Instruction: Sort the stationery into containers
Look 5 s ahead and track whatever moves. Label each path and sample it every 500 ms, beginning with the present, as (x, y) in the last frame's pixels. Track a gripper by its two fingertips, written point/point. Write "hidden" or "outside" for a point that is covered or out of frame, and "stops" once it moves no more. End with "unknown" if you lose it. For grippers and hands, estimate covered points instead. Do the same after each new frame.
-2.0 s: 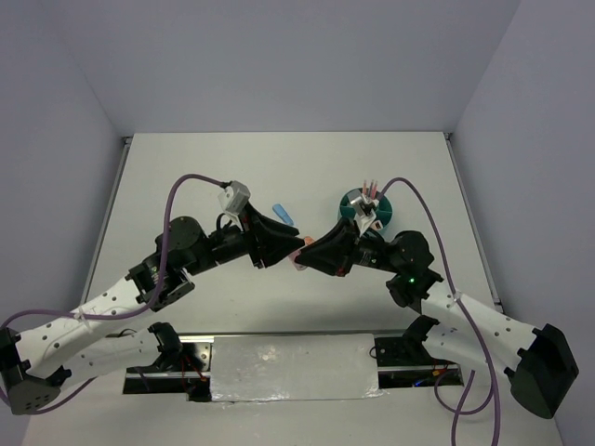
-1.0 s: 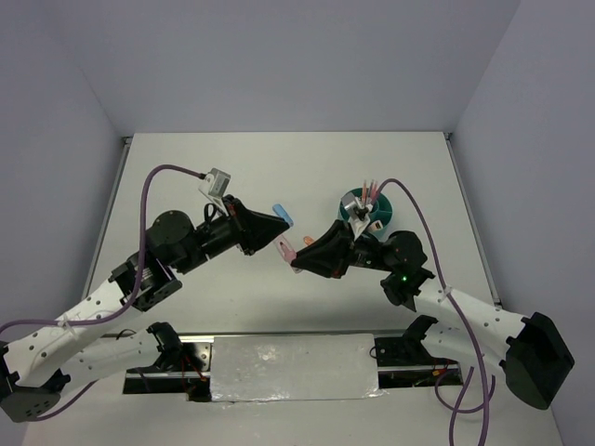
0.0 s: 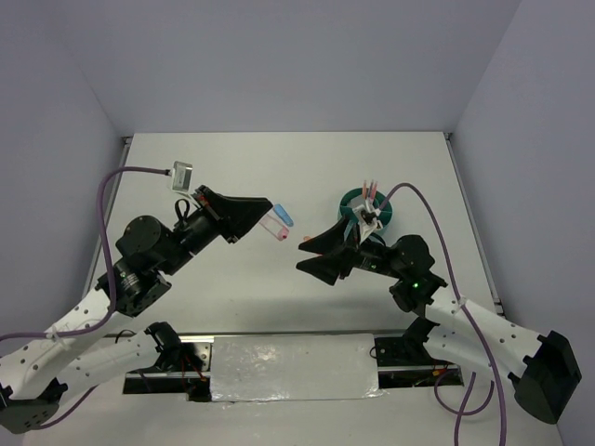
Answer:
pink translucent correction tape: (274, 226) (286, 239) (288, 241) (288, 245) (289, 244) (272, 225) (287, 217) (322, 214) (348, 208) (352, 209) hidden
robot's left gripper: (267, 201)/(269, 201) (282, 212)/(284, 212) (284, 213)/(286, 214) (282, 219)/(283, 222) (283, 221)/(284, 223) (274, 210)/(275, 212) (254, 200)/(272, 208) (193, 200)/(228, 196) (192, 241)/(227, 247) stops
robot's right gripper: (296, 263)/(298, 245) (294, 265)/(292, 240) (287, 257)/(287, 251) (286, 257)/(286, 253) (288, 256)/(288, 252) (267, 236)/(267, 232) (262, 227)/(263, 223) (331, 223)/(334, 221) (353, 219)/(356, 217) (356, 222)/(361, 220) (350, 222)/(362, 218)

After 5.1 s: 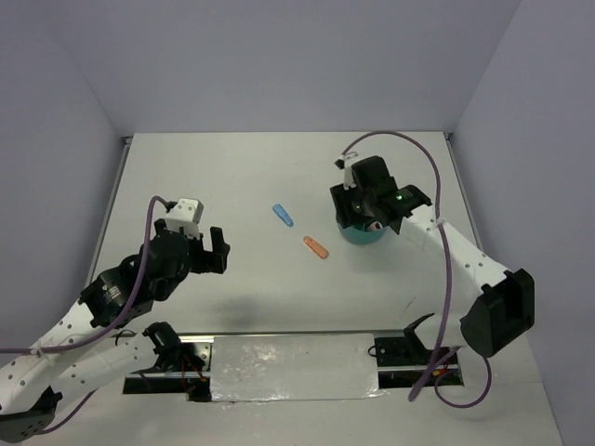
orange correction tape: (316, 247) (316, 247) (316, 247) (316, 247) (319, 242) (331, 229) (349, 221) (351, 219) (352, 220) (352, 223) hidden
robot's left gripper: (193, 239)/(227, 245) (174, 242)/(210, 240) (174, 242)/(210, 240) (175, 242)/(212, 241) (176, 242)/(212, 241) (177, 242)/(213, 241) (177, 242)/(213, 242) (179, 241)/(215, 241) (180, 240)/(216, 241) (180, 239)/(216, 240) (165, 243)/(202, 239)
robot's right gripper: (337, 220)/(351, 214) (306, 255)/(320, 242) (308, 257)/(318, 247) (311, 249)/(316, 244) (315, 247)/(321, 242) (329, 223)/(335, 219) (345, 218)/(352, 214) (347, 215)/(354, 211) (346, 216)/(355, 210) (326, 219)/(342, 208) (273, 213)/(292, 200)

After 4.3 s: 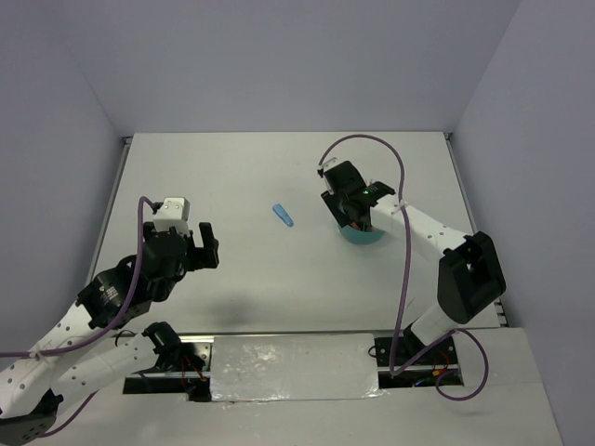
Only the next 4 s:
blue correction tape: (283, 215) (283, 215) (283, 215) (284, 220) (298, 212) (327, 209) hidden hidden (348, 213)
robot's left gripper: (181, 240)/(216, 241) (166, 243)/(203, 239) (165, 243)/(202, 239) (169, 242)/(205, 238) (172, 240)/(209, 238) (178, 241)/(214, 240) (181, 241)/(217, 241) (182, 240)/(218, 241) (176, 241)/(212, 240)
robot's right gripper: (344, 218)/(356, 210) (282, 212)/(304, 196) (273, 219)/(290, 207) (279, 216)/(281, 216) (293, 216)/(297, 212) (333, 209)/(339, 205) (352, 209)/(358, 205) (348, 213)/(360, 205) (331, 212)/(360, 197)

